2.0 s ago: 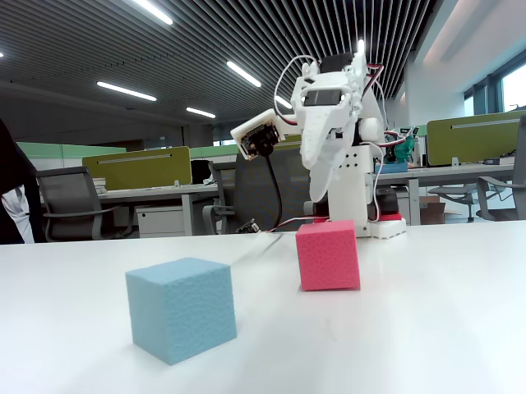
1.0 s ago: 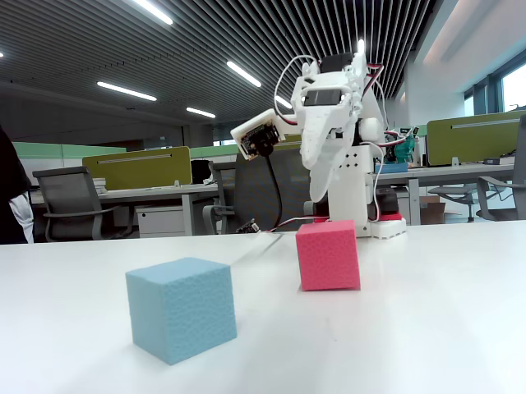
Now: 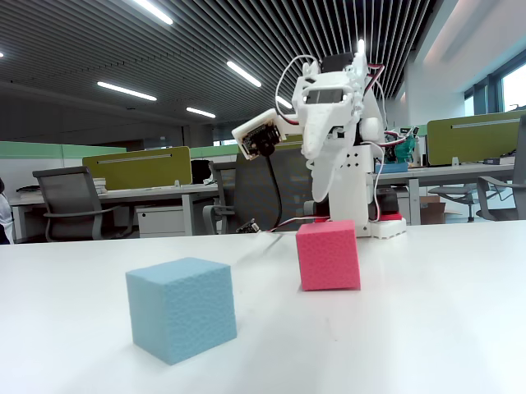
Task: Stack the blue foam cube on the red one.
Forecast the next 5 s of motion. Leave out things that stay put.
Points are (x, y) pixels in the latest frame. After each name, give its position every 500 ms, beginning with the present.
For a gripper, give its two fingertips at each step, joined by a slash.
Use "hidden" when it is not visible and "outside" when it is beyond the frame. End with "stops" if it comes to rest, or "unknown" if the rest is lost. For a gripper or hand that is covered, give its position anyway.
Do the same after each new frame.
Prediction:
blue foam cube: (181, 308) (181, 308) (181, 308) (181, 308) (181, 308) (181, 308) (181, 308) (178, 309) (177, 309) (233, 152) (274, 138)
white robot gripper: (310, 158)/(318, 200) (284, 137)/(304, 185) (258, 117)/(290, 170) (185, 111)/(249, 157) (129, 165)/(231, 206) (103, 227)/(235, 261) (108, 291)/(238, 307) (104, 304)/(224, 298) (118, 301)/(217, 292) (180, 139)/(267, 155) (237, 123)/(298, 145)

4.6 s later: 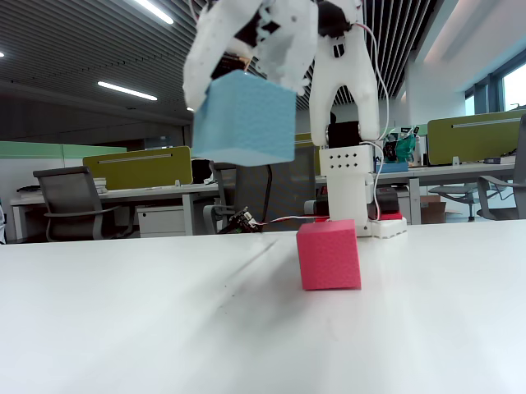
blue foam cube: (244, 121) (281, 142) (319, 164) (337, 180) (328, 187) (318, 193) (301, 195) (303, 189) (310, 197) (311, 192) (312, 185)
white robot gripper: (192, 107)/(277, 128) (248, 128)/(304, 150) (304, 148)/(331, 171) (331, 166)/(342, 187) (313, 178)/(329, 194) (296, 190)/(316, 201) (266, 204)/(297, 205) (269, 197)/(298, 199) (284, 190)/(306, 198) (288, 185)/(308, 194) (290, 178)/(309, 187)

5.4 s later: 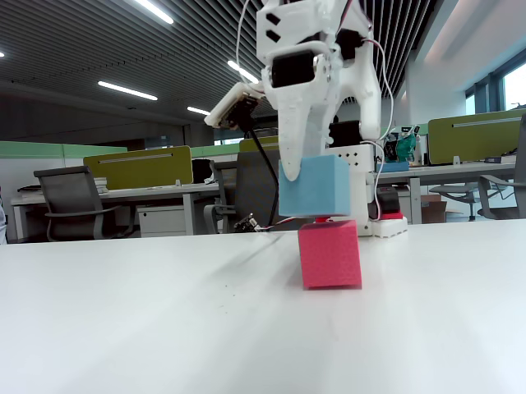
blue foam cube: (314, 186) (312, 195) (309, 201) stops
white robot gripper: (292, 180)/(311, 189) (285, 193)/(307, 199) (280, 172)/(307, 183) (293, 129)/(315, 155) (312, 97)/(324, 134) (314, 133)/(324, 165) (316, 154)/(326, 188) (316, 164)/(325, 197) (316, 166)/(325, 200) (316, 163)/(325, 201) (316, 160)/(325, 201)

